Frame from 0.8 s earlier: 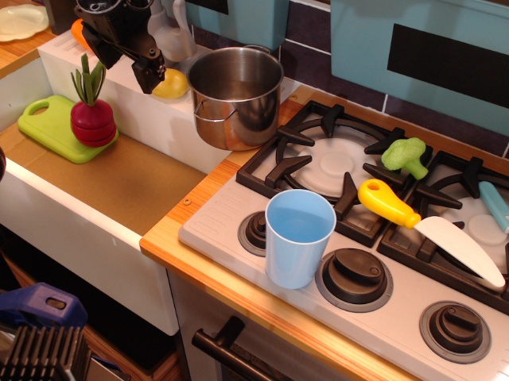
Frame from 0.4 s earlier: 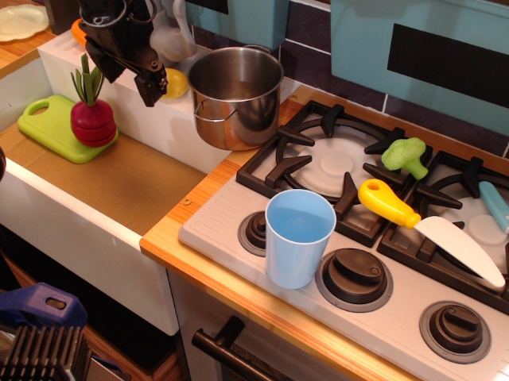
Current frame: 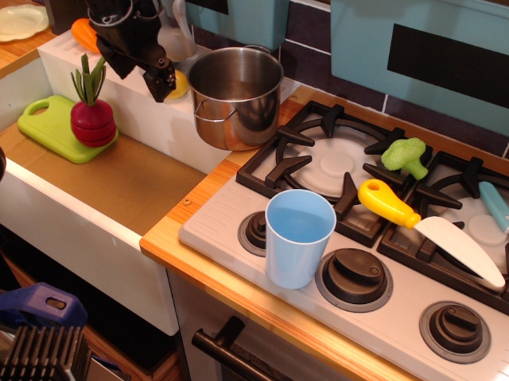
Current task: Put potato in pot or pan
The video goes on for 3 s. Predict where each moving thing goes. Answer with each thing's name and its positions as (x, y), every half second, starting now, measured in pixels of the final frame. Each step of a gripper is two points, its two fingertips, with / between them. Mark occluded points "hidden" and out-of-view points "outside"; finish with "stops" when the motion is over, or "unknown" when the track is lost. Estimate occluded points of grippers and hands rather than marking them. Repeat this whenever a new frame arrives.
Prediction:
yellow toy potato: (169, 83) (167, 82) (161, 80) (154, 83) (131, 55) (183, 35) (214, 24)
black robot gripper: (122, 78)/(160, 101) (130, 81)/(165, 102) (138, 84)/(169, 100) (137, 89)/(164, 102) (116, 64)/(146, 77) (168, 46)/(199, 59) (200, 35)/(231, 48)

